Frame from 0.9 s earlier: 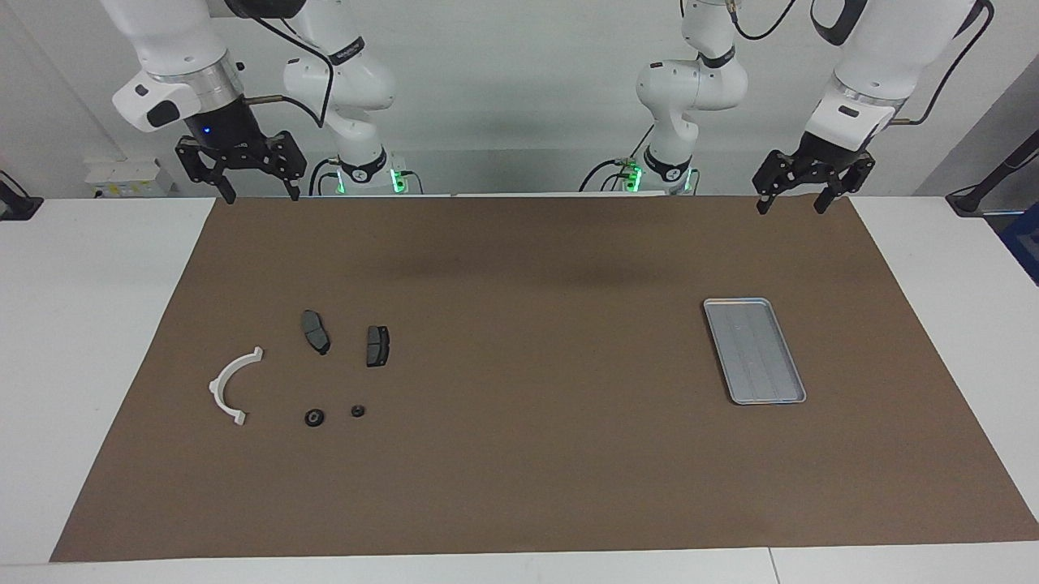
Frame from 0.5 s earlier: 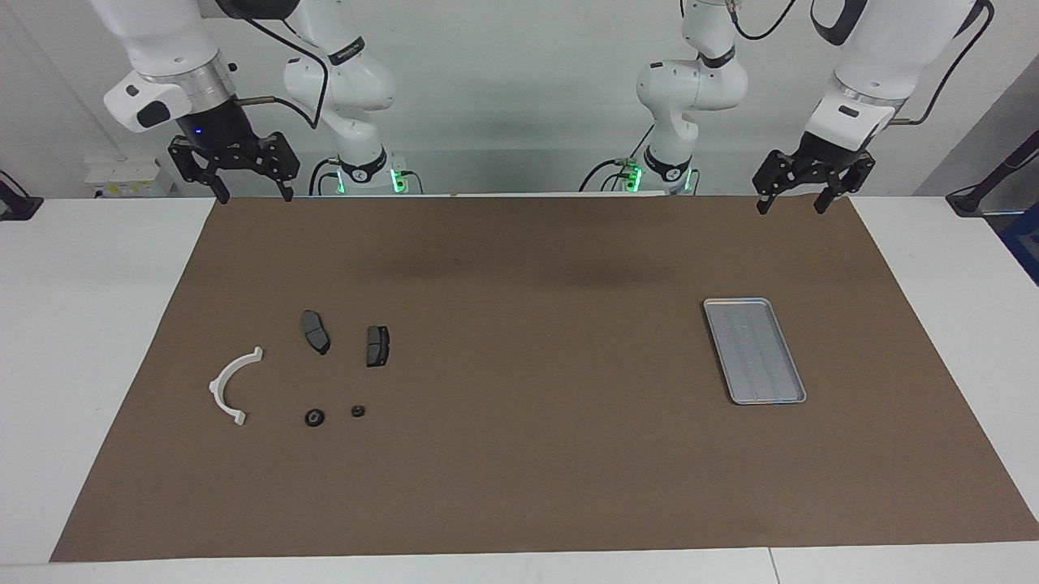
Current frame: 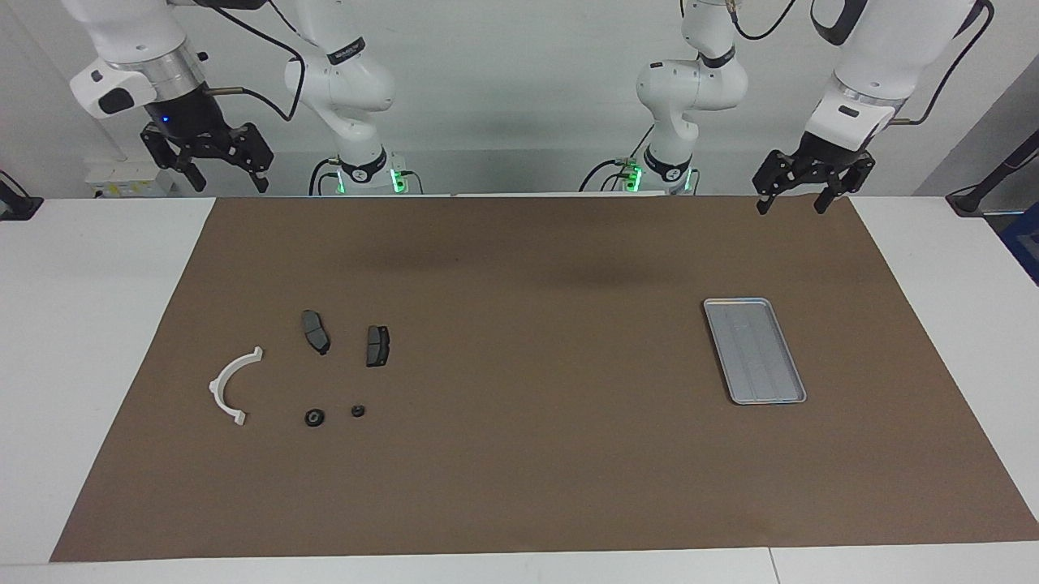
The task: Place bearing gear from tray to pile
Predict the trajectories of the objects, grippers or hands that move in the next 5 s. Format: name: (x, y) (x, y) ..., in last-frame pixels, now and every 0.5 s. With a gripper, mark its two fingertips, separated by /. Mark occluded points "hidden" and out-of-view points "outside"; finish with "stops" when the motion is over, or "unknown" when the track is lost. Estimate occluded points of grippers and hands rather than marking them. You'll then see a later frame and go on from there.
robot's right gripper: (204, 183)/(261, 184) (193, 180)/(251, 183) (182, 221)/(240, 224) (194, 225)/(253, 226) (188, 225)/(247, 226) (202, 226)/(261, 225) (218, 226)/(278, 224) (234, 226)/(294, 223) (234, 226)/(295, 222) (239, 216)/(298, 212) (242, 212)/(300, 208)

